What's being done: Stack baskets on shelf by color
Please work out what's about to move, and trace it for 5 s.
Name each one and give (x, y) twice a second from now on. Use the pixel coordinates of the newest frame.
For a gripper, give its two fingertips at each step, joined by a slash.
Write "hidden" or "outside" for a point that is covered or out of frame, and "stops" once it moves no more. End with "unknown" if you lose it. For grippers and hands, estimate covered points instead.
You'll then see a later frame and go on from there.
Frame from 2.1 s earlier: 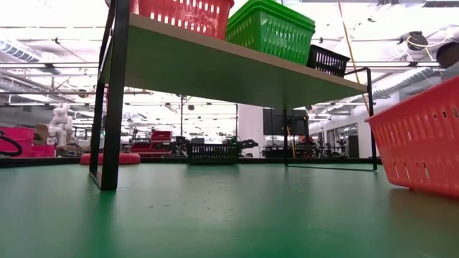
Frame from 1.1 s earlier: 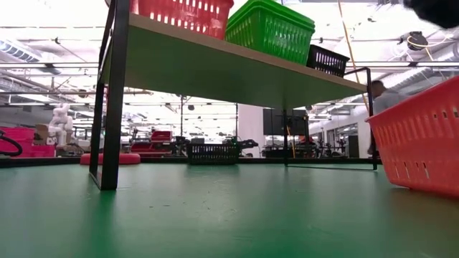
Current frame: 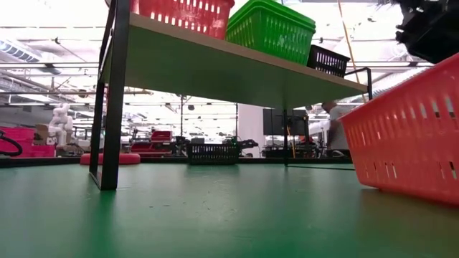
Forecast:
red plastic basket: (415, 136) (415, 122) (361, 18) (331, 2) (306, 1) (290, 0) (285, 0) hidden (182, 1) (183, 7) (182, 11)
robot's left gripper: outside outside outside outside outside outside outside outside outside outside (155, 6)/(156, 3)

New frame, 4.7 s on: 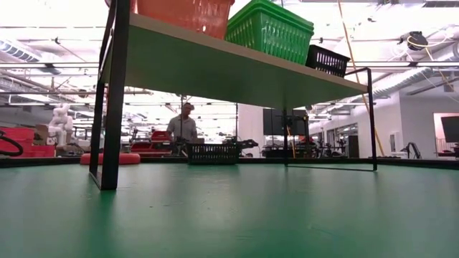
robot's left gripper: outside (150, 11)/(153, 4) (84, 12)/outside (51, 77)/(39, 64) (1, 122)/outside outside outside outside outside outside outside

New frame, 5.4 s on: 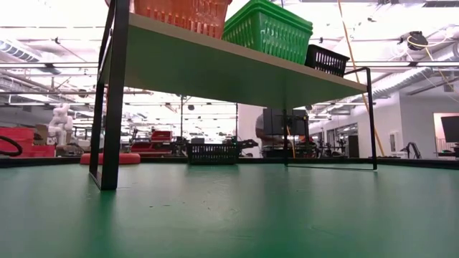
black plastic basket: hidden hidden hidden hidden (289, 14) (301, 25) (313, 36) (322, 50) (323, 57) stops
robot's left gripper: outside outside outside outside (191, 10)/(197, 0) (190, 19)/(195, 9) (190, 18)/(195, 9) (190, 34)/(195, 26) (193, 61)/(198, 54) (199, 74)/(203, 68) (201, 107)/(202, 104)
robot's right gripper: outside outside outside (289, 12)/(289, 12) (299, 39)/(299, 39) (302, 54)/(303, 54) (304, 60)/(304, 61) (306, 63)/(308, 64) (306, 61)/(308, 63) (307, 61)/(310, 64) (296, 29)/(302, 38)

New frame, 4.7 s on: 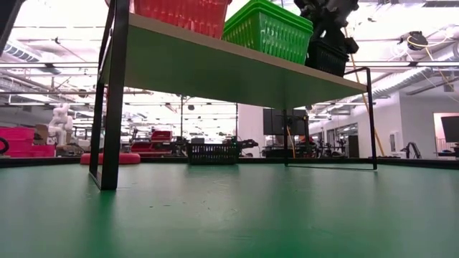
black plastic basket: (212, 153) (212, 153) (213, 153) (214, 153) (214, 105) hidden hidden hidden hidden (271, 9) (287, 9)
robot's left gripper: (199, 91)/(204, 86) (205, 119)/(203, 115) (206, 135)/(204, 134) (204, 145)/(204, 145) (205, 101)/(204, 101) (207, 65)/(207, 65) (214, 57)/(213, 57) (217, 54)/(217, 55) (219, 48)/(218, 49) (227, 31)/(226, 33) outside
robot's right gripper: (305, 55)/(310, 61) (295, 10)/(299, 20) (296, 5)/(301, 15) (291, 4)/(295, 13) (275, 7)/(280, 16) (249, 15)/(252, 21) (251, 40)/(254, 44) (254, 47)/(256, 49) (257, 49)/(258, 50) (265, 38)/(265, 38) (298, 17)/(299, 17)

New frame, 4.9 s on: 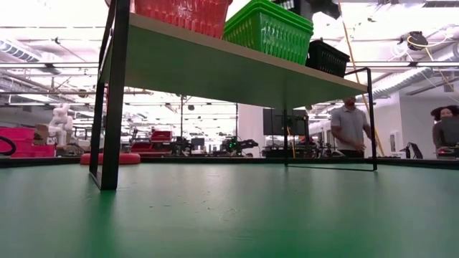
black plastic basket: (284, 9) (301, 9) (312, 20) (316, 34) (324, 51) (326, 54) stops
robot's left gripper: (214, 3)/(217, 1) outside outside outside outside outside (153, 6)/(153, 5) (153, 35)/(153, 35) (143, 58)/(143, 57) (134, 64)/(134, 64) (134, 64)/(134, 64)
robot's right gripper: (293, 20)/(293, 21) (310, 11)/(310, 11) (319, 27)/(319, 27) (320, 48)/(321, 49) (325, 40)/(329, 47) (331, 1)/(331, 1) (330, 21)/(330, 21) (357, 13)/(357, 14) (367, 35)/(367, 35) (366, 44)/(366, 44) (365, 43)/(365, 43)

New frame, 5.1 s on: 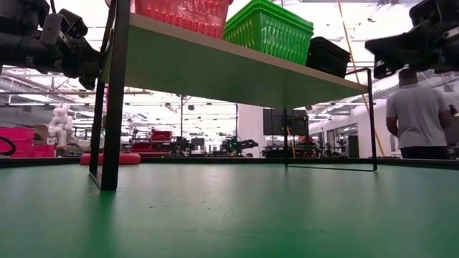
robot's left gripper: (134, 64)/(134, 64) (134, 64)/(134, 64) (131, 61)/(131, 61) (128, 63)/(128, 63) (118, 53)/(118, 53) stops
robot's right gripper: (366, 43)/(366, 43) (371, 59)/(371, 59) stops

